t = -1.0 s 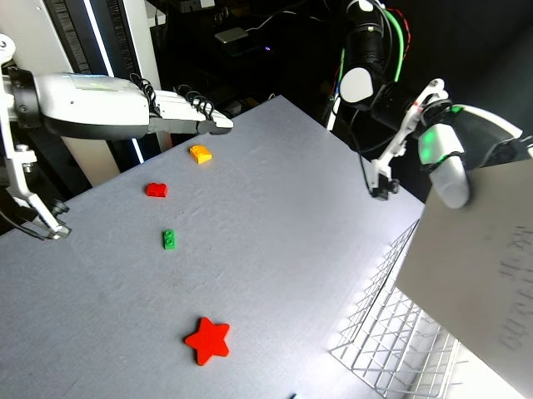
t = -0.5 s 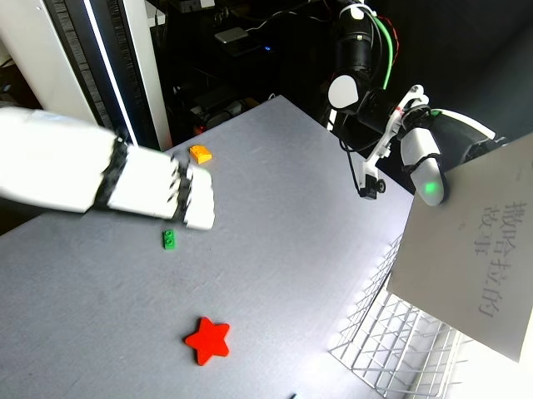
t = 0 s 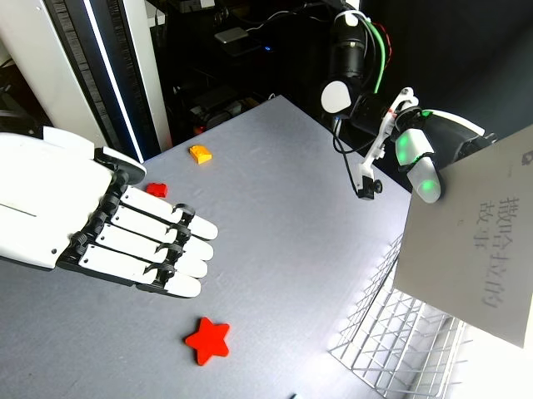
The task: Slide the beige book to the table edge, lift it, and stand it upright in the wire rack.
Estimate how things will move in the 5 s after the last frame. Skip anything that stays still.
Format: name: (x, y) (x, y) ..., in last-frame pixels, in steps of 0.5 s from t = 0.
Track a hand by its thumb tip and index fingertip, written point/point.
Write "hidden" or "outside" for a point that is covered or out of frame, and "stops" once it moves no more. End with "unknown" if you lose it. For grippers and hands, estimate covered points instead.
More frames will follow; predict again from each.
beige book: (478, 234) (476, 224) (473, 263) (466, 288) (468, 272) (467, 282) (457, 304) (454, 285) (459, 289) (459, 302) (460, 306)
white wire rack: (420, 318) (420, 318) (418, 321) (417, 321) (417, 321) (417, 321) (417, 319) (414, 309) stops
left robot hand: (145, 172)/(217, 233) (155, 185)/(221, 259) (157, 187)/(221, 263) (157, 187)/(222, 263) (159, 184)/(225, 260) (163, 182)/(229, 258) (166, 179)/(233, 254) (168, 179)/(235, 252) (173, 176)/(241, 248) (176, 173)/(245, 243) (178, 172)/(247, 241)
right robot hand: (431, 202)/(485, 191) (426, 204)/(473, 193) (416, 224)/(469, 213) (413, 234)/(468, 227) (419, 232)/(470, 225) (422, 238)/(477, 231) (411, 249)/(475, 247) (404, 241)/(462, 237) (411, 242)/(469, 236) (415, 248)/(476, 243) (416, 250)/(481, 246)

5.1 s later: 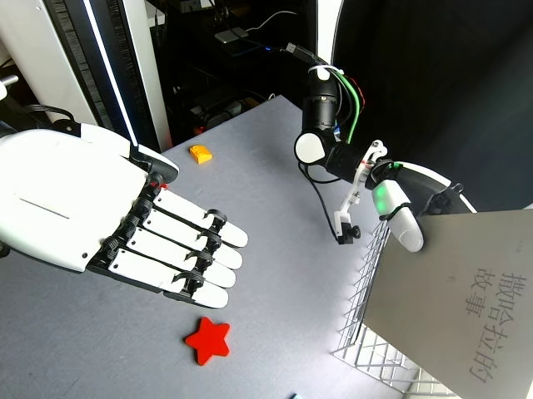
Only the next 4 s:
beige book: (460, 306) (458, 311) (435, 254) (438, 257) (436, 254) stops
right robot hand: (416, 250)/(481, 246) (426, 250)/(503, 244) (451, 202)/(527, 232) (502, 152)/(531, 195) (531, 116)/(531, 183) (531, 72)/(531, 161) (531, 35)/(531, 125) outside outside

